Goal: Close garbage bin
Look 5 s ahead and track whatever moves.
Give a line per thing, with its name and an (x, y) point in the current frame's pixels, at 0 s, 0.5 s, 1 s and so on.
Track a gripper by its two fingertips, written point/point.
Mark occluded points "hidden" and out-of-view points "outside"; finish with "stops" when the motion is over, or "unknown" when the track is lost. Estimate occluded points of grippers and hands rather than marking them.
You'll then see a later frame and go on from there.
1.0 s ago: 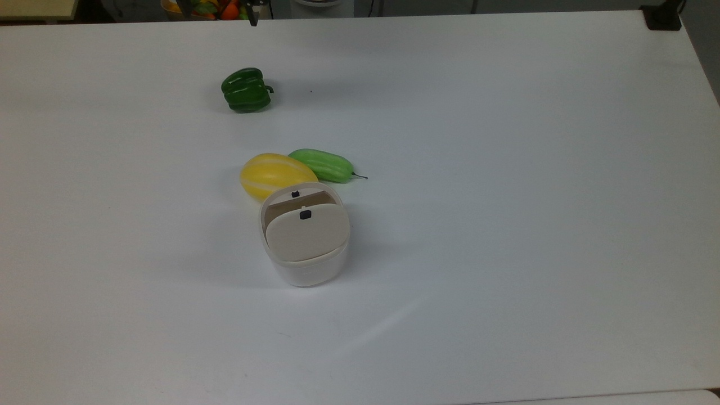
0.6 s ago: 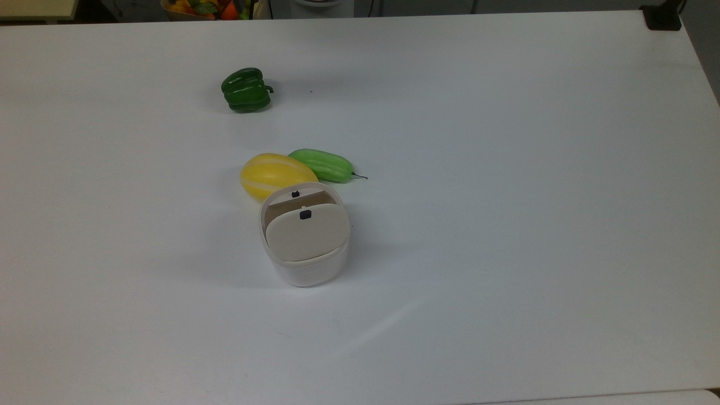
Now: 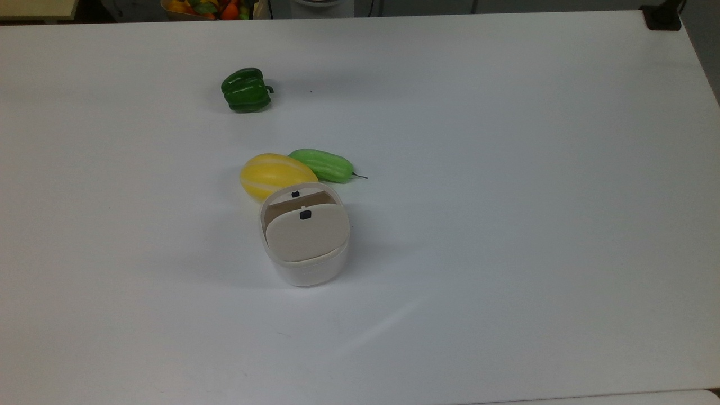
gripper: outside/(248, 4) (197, 2)/(254, 5) (242, 15)/(249, 15) (233, 38)/(233, 38) (233, 111)/(234, 111) (258, 182)/(259, 182) (296, 218)/(296, 218) (305, 216)/(305, 216) (298, 188)/(298, 188) (302, 201)/(302, 201) (302, 201)/(302, 201)

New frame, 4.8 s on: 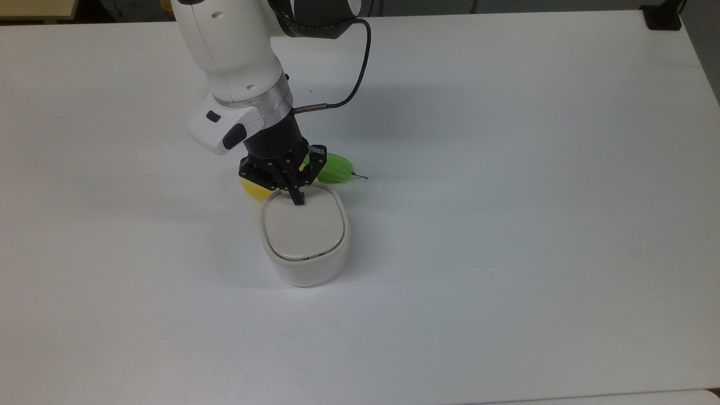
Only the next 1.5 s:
gripper: (302, 201)/(302, 201) (295, 191)/(295, 191) (247, 85)/(253, 85) (221, 27)/(270, 26)

